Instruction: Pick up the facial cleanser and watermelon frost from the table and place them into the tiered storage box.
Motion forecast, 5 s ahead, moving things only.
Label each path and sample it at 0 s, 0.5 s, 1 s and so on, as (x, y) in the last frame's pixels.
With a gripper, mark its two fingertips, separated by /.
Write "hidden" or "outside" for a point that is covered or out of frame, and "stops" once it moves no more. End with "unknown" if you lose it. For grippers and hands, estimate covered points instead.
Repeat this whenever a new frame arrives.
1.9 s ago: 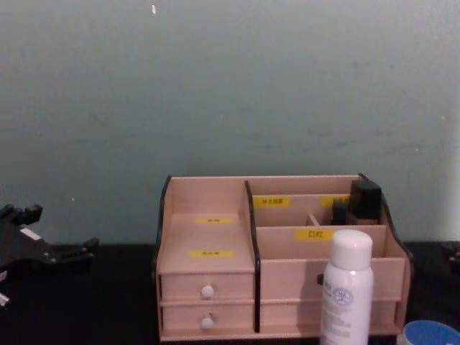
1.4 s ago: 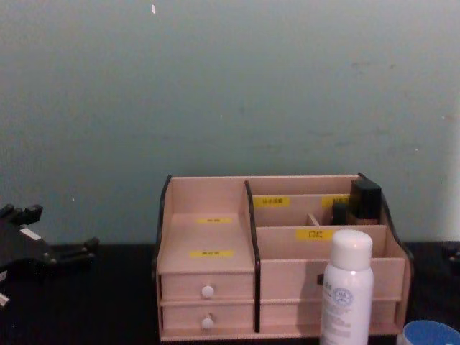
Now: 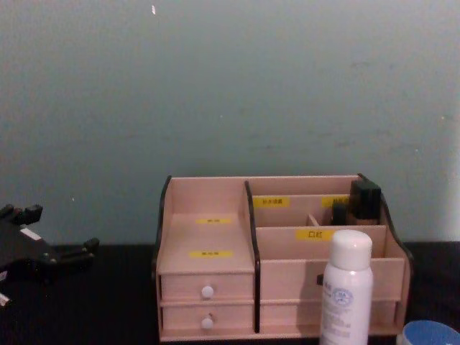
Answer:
white spray bottle: (347, 302) (347, 302) (347, 302) (347, 302) (347, 302) (347, 302) (347, 302) (347, 302) (347, 302) (346, 302) (347, 292)
robot's right gripper: outside (411, 314)/(451, 271) (378, 319)/(418, 278) (357, 315)/(395, 277) (342, 317)/(379, 281) (329, 316)/(367, 282) (323, 314)/(360, 280) (322, 314)/(359, 281) (324, 311)/(356, 282) (329, 306)/(351, 286) (329, 303)/(351, 283)

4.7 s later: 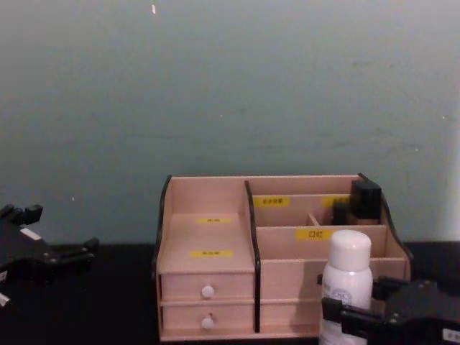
white spray bottle: (346, 302) (348, 285) (347, 219) (336, 178) (323, 155) (308, 156) (300, 160) (294, 170) (291, 182) (294, 192) (295, 194)
robot's right gripper: (329, 306)/(351, 286) (330, 288)/(353, 270) (331, 213)/(354, 201) (324, 156)/(349, 148) (308, 152)/(332, 143) (291, 152)/(315, 143) (284, 154)/(307, 146) (278, 162)/(301, 154) (276, 178)/(300, 170) (279, 190)/(302, 181) (280, 193)/(303, 184)

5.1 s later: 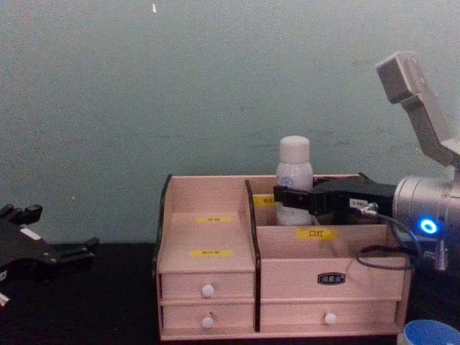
robot's right gripper: (280, 192)/(303, 184) (276, 194)/(307, 182) (273, 195)/(312, 180) (303, 169)/(343, 152) (369, 189)/(410, 168) (427, 262)/outside (449, 329)/outside outside outside outside outside/(458, 328)

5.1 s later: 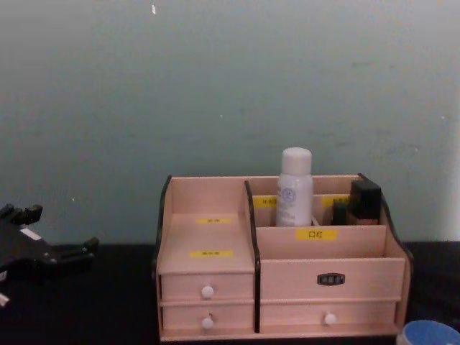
clear jar with blue lid: (428, 344) (428, 344) (428, 344) (428, 343) (428, 342) (427, 341) (413, 327) (378, 291) (343, 256) (292, 230) (245, 210)
robot's right gripper: outside/(456, 329) outside/(453, 331) outside/(452, 330) outside/(452, 330) outside/(447, 333) outside/(447, 333) (411, 339)/(436, 316) (382, 298)/(405, 275) (328, 245)/(351, 223) (277, 208)/(301, 189) (228, 201)/(253, 182)

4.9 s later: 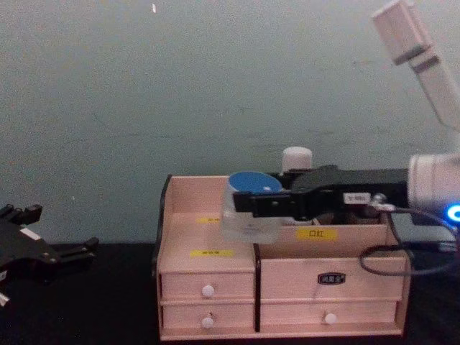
clear jar with blue lid: (252, 208) (222, 214) (211, 218) (210, 220) (212, 224) (212, 228) (211, 227) stops
robot's right gripper: (237, 200)/(262, 182) (206, 207)/(231, 189) (197, 209)/(222, 192) (196, 212)/(221, 197) (198, 218)/(223, 205) (199, 220)/(225, 207) (197, 221)/(228, 206) (196, 223)/(231, 206) (195, 207)/(230, 189) (227, 177)/(262, 162) (359, 181)/(392, 166)

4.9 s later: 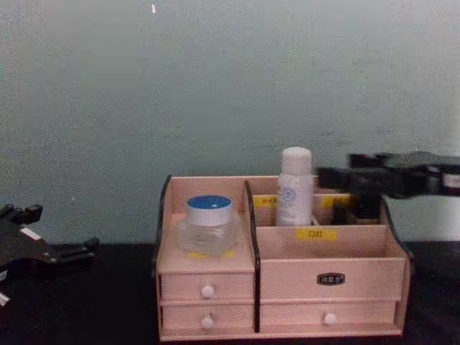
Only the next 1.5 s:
robot's right gripper: (327, 178)/(359, 162) (449, 193)/outside (459, 241)/outside (457, 243)/outside

